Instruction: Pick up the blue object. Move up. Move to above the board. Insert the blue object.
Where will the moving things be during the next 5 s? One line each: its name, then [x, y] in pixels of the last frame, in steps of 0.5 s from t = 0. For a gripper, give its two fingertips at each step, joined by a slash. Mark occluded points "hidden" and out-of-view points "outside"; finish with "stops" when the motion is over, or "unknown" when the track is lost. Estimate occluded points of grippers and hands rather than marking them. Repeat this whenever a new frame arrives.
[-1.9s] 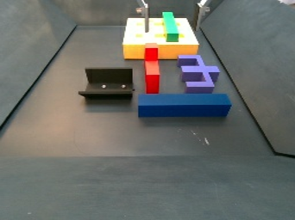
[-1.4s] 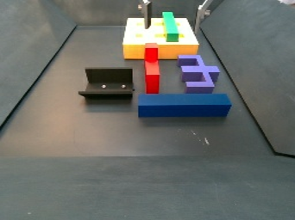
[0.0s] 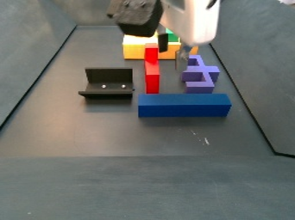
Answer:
long blue rectangular block: [184, 105] [184, 105] [184, 105] [184, 105] [184, 105] [184, 105] [184, 106] [185, 109] [184, 106] [185, 106] [189, 91]
gripper: [163, 51]/[179, 69] [175, 67]/[185, 89] [181, 78]/[191, 100] [179, 86]/[188, 110] [181, 89]/[191, 112] [181, 94]/[191, 117] [178, 95]/[188, 118] [183, 100]/[188, 110] [182, 96]/[187, 107] [182, 97]/[188, 108] [184, 82]/[190, 92]

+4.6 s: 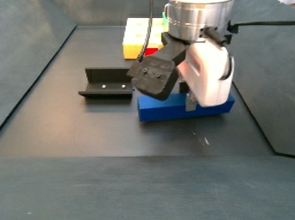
long blue rectangular block: [186, 106] [189, 88] [201, 32] hidden hidden hidden hidden hidden hidden hidden [150, 11]
gripper: [183, 95]/[188, 106] [186, 78]/[192, 89] [198, 19]/[207, 26] outside outside outside outside outside outside outside [141, 9]/[152, 9]

